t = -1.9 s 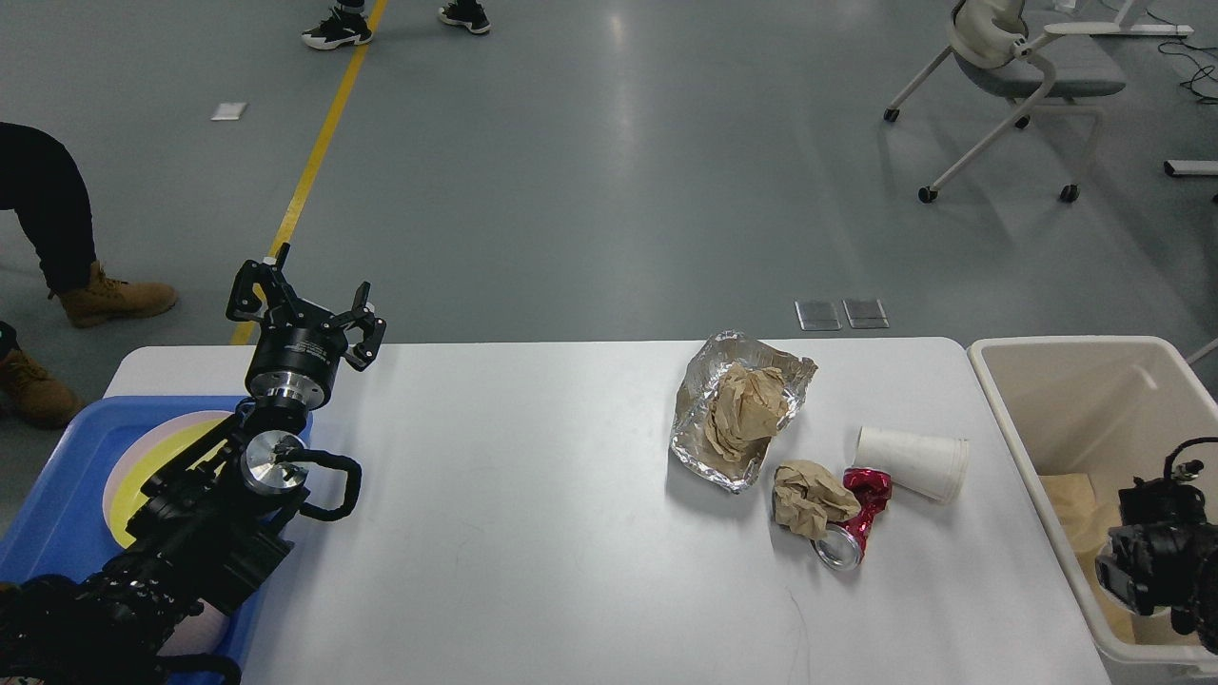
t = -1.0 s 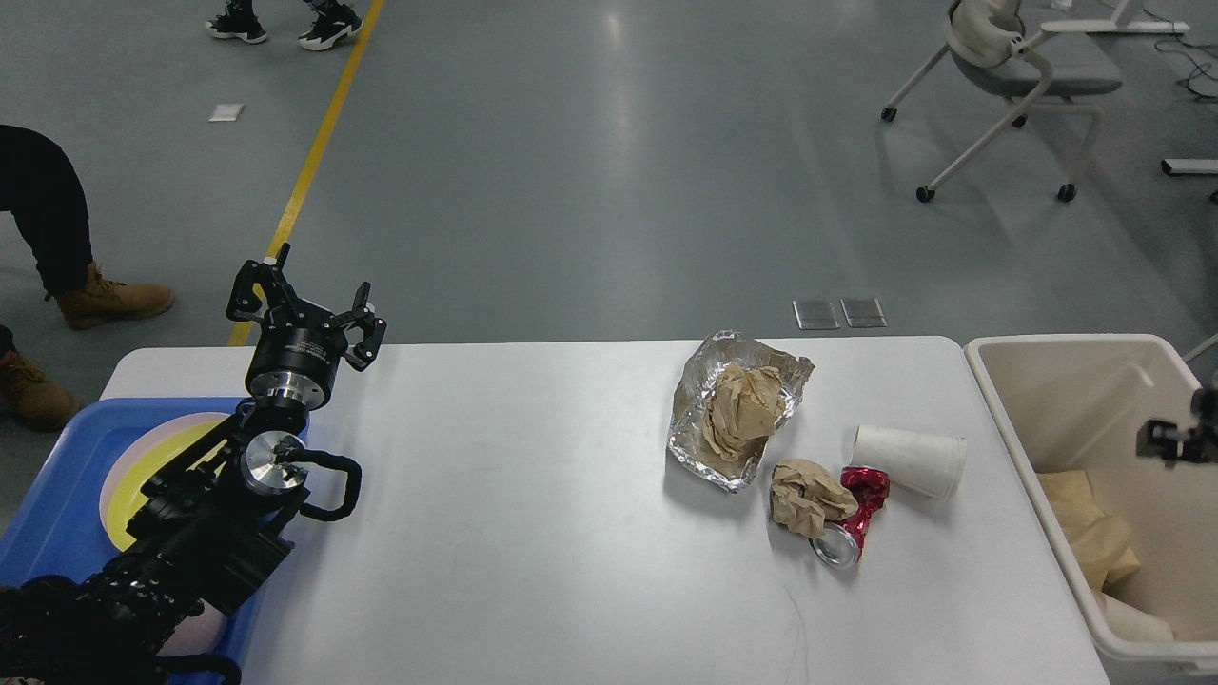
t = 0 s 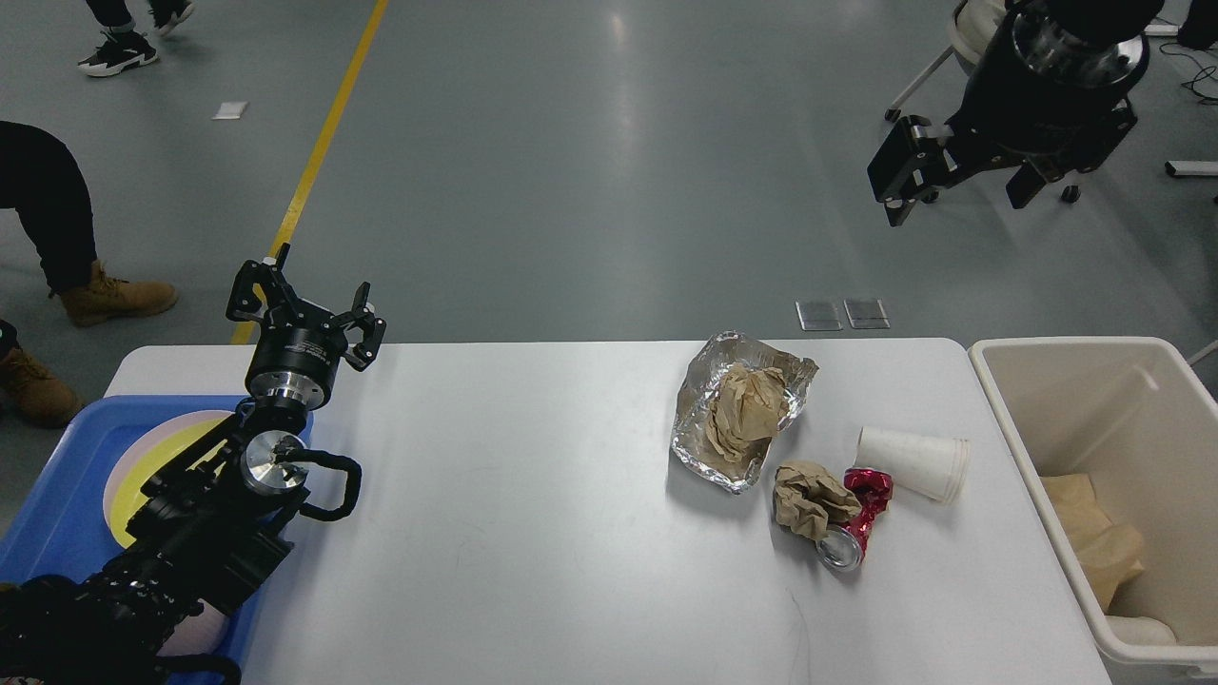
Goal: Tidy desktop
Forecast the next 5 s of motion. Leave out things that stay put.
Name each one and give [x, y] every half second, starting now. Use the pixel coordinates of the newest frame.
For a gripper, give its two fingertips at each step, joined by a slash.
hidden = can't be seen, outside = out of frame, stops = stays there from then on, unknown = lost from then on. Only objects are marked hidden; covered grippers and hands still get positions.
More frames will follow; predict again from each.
white paper cup: [912, 462] [912, 462] [912, 462] [912, 462] [911, 462] [907, 462] [906, 450] [929, 438] [942, 459] [951, 472] [955, 478]
robot's right gripper: [893, 219]/[1004, 203] [903, 390]/[988, 388] [910, 429]/[988, 445] [934, 449]/[1009, 472] [906, 454]/[979, 476] [901, 458]/[968, 479] [910, 472]/[935, 480] [923, 487]/[923, 487] [934, 513]/[934, 513] [1021, 466]/[1021, 466] [1089, 423]/[1089, 423]

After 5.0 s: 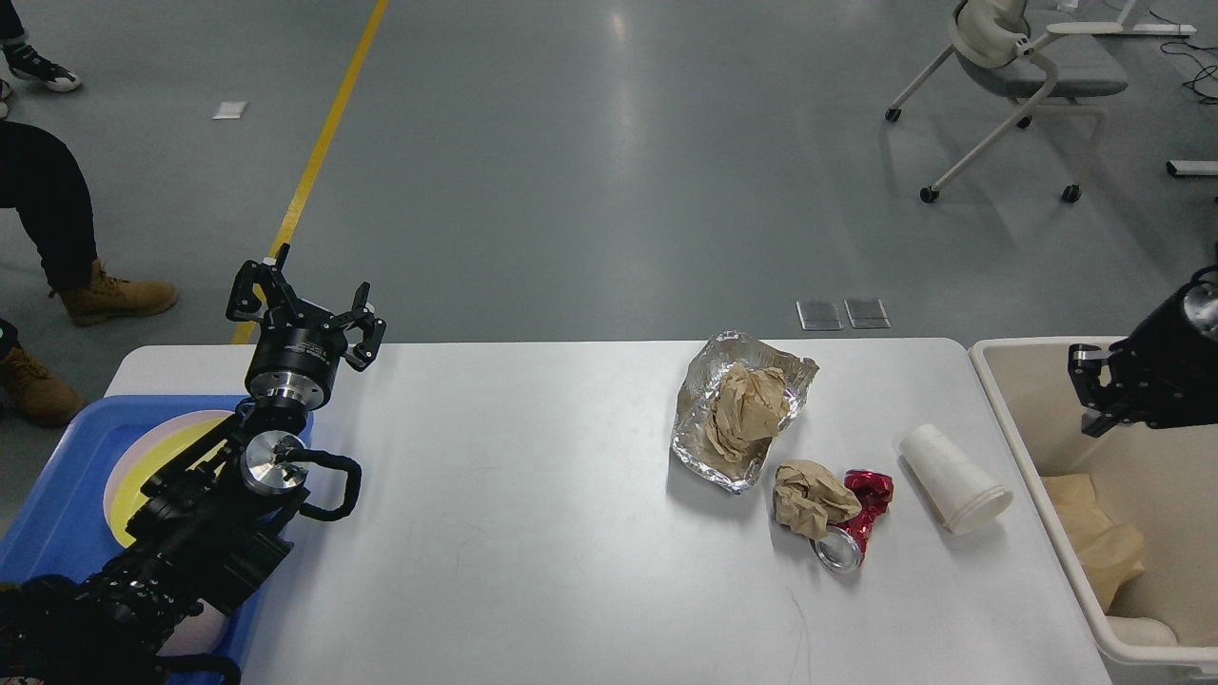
white paper cup: [955, 478] [959, 478] [959, 478] [956, 478] [957, 478] [957, 478] [955, 478] [953, 478] [950, 478] [974, 472] [1008, 444]
robot's right gripper: [1086, 425]/[1086, 425] [1010, 158]/[1131, 146] [884, 99]/[1013, 57] [879, 171]/[1002, 133] [867, 349]/[967, 321] [858, 427]/[938, 401] [927, 457]/[1004, 434] [939, 490]/[1014, 467] [951, 502]/[983, 493] [964, 519]/[964, 519] [1026, 454]/[1026, 454]

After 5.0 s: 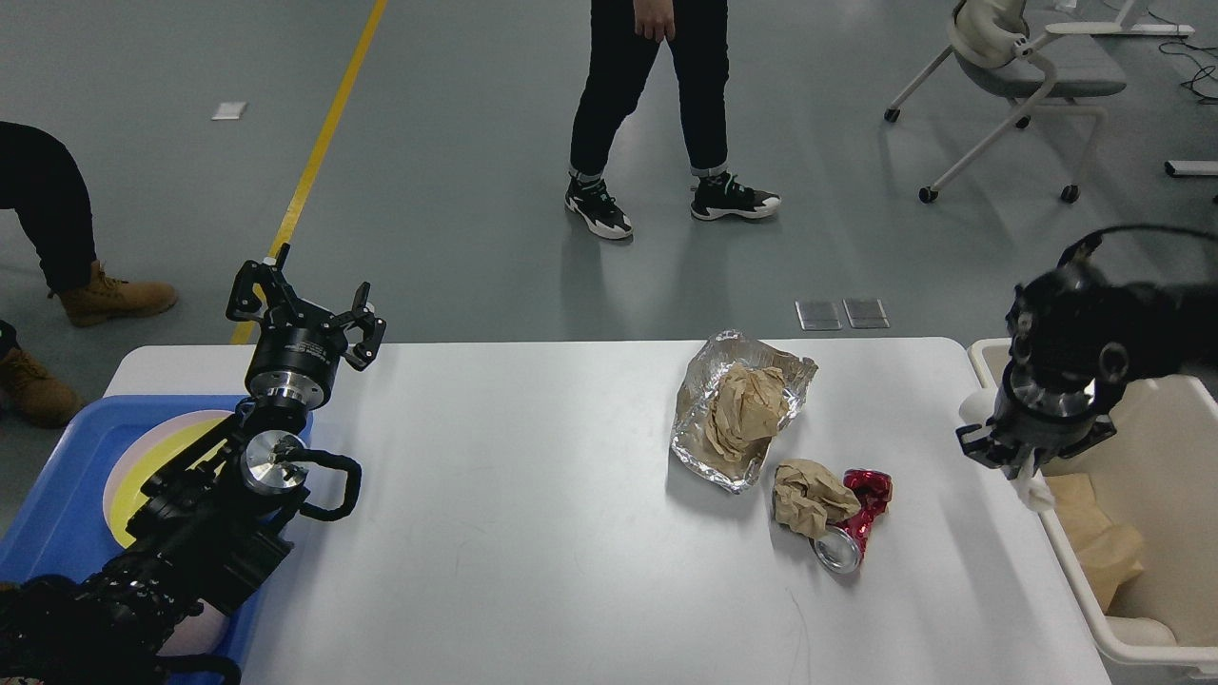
white paper cup: [1009, 449] [996, 252] [1052, 80] hidden hidden hidden hidden hidden hidden hidden hidden
robot's right gripper: [1023, 459]/[1023, 459] [1032, 176]/[1032, 176] [1049, 109]/[1049, 109] outside [1182, 533]/[1182, 533] [1149, 590]/[1149, 590] [1096, 561]/[1181, 563] [1114, 538]/[1212, 543] [1116, 327]/outside [870, 126]/[986, 107] [842, 308]/[946, 283]

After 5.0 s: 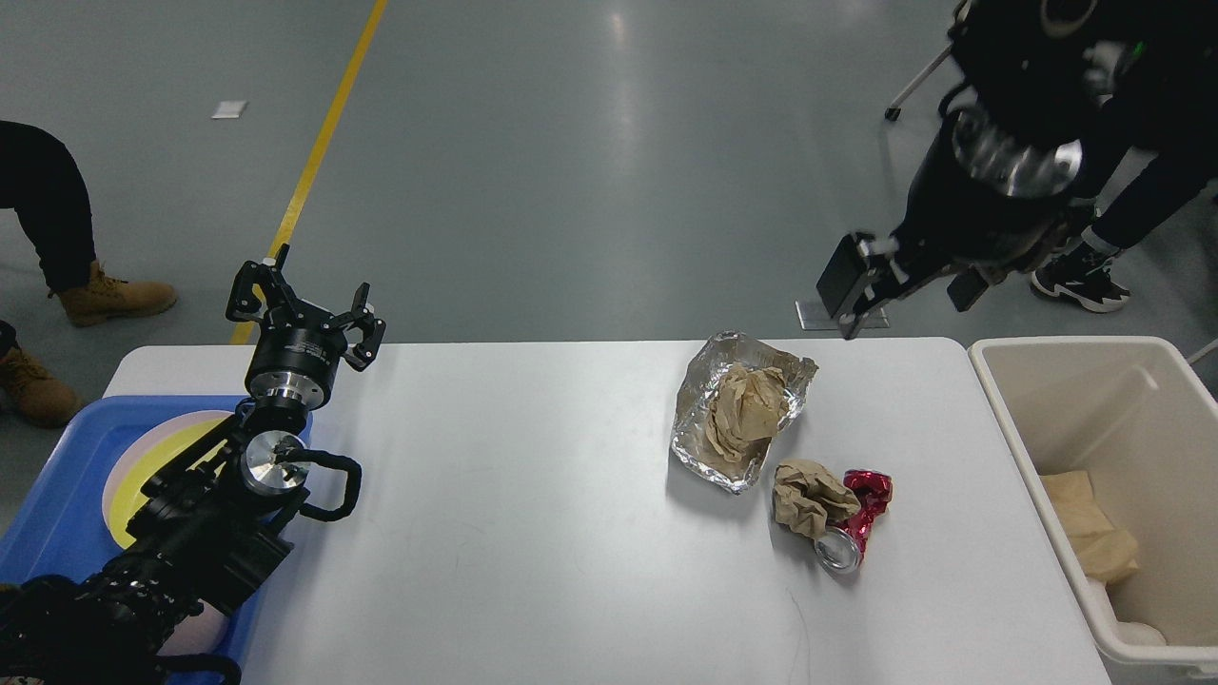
small crumpled brown paper ball: [813, 499] [813, 499] [813, 499] [813, 499] [813, 499] [813, 502] [828, 517] [884, 481] [1003, 377] [1177, 273] hidden
crushed red can: [853, 519] [853, 519] [853, 519] [853, 519] [853, 519] [853, 519] [896, 548] stops
robot's right gripper: [844, 266]/[948, 243] [786, 454]/[877, 435] [767, 499]/[847, 492] [735, 509]/[806, 489] [747, 505]/[811, 466] [762, 512]/[815, 473] [832, 519]/[832, 519] [868, 496]/[868, 496] [1014, 359]/[1014, 359] [1168, 267]/[1168, 267] outside

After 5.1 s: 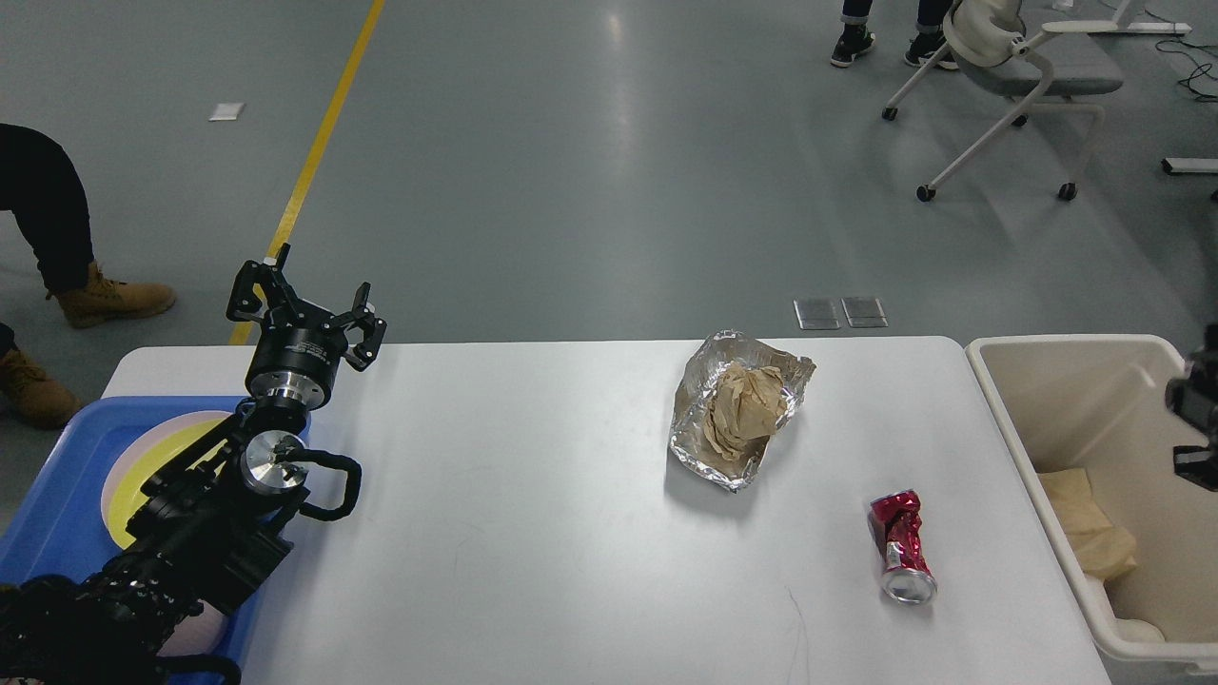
robot's right gripper: outside [1166, 579]/[1166, 579] [1092, 558]/[1178, 559] [1101, 553]/[1196, 556] [1127, 449]/outside [998, 309]/[1110, 322] [842, 385]/[929, 404] [752, 410]/[826, 436] [759, 435]/[827, 458] [739, 453]/[789, 470] [763, 475]/[768, 476]

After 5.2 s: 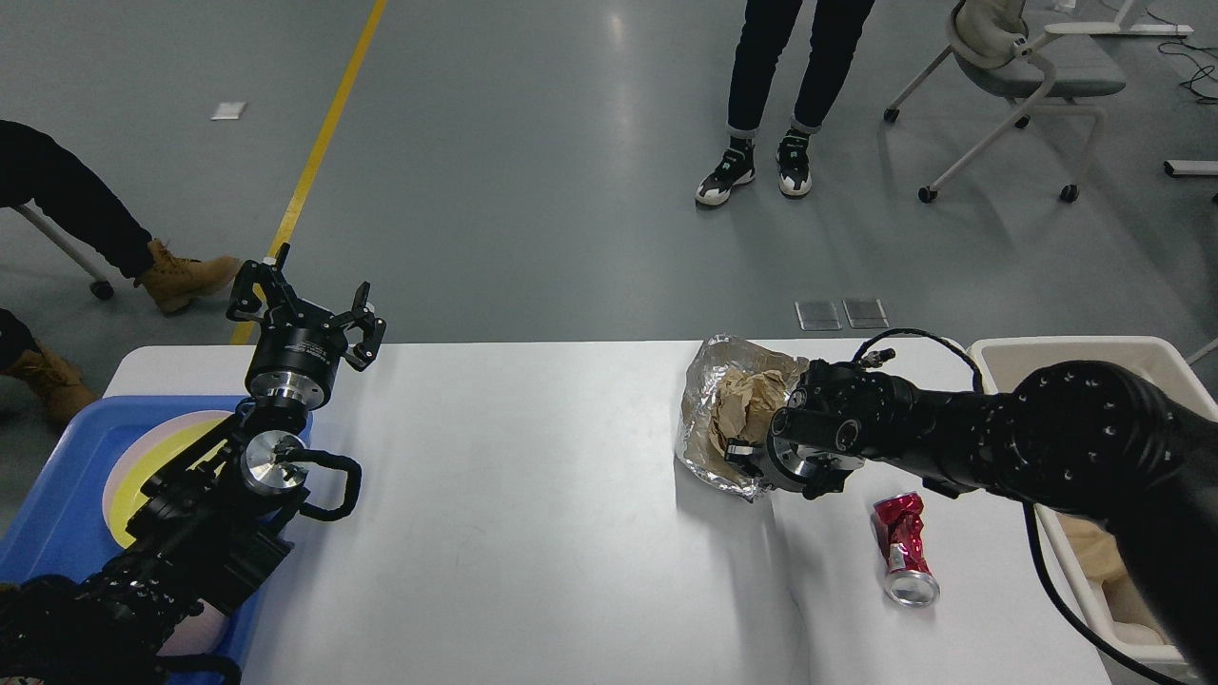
aluminium foil tray: [742, 417] [744, 423] [809, 398] [915, 288] [1017, 148] [1148, 333] [1156, 478] [1129, 518] stops
large crumpled brown paper: [746, 413] [727, 418] [785, 382] [889, 271] [984, 141] [1114, 320] [1123, 454] [1093, 508] stops
robot's right gripper: [766, 480]/[766, 480] [763, 495]/[763, 495] [857, 456]/[857, 456] [1033, 284]/[1033, 284] [1099, 221]/[1099, 221] outside outside [1174, 599]/[1174, 599] [1126, 591]/[1195, 598] [1152, 557]/outside [1196, 362]/outside

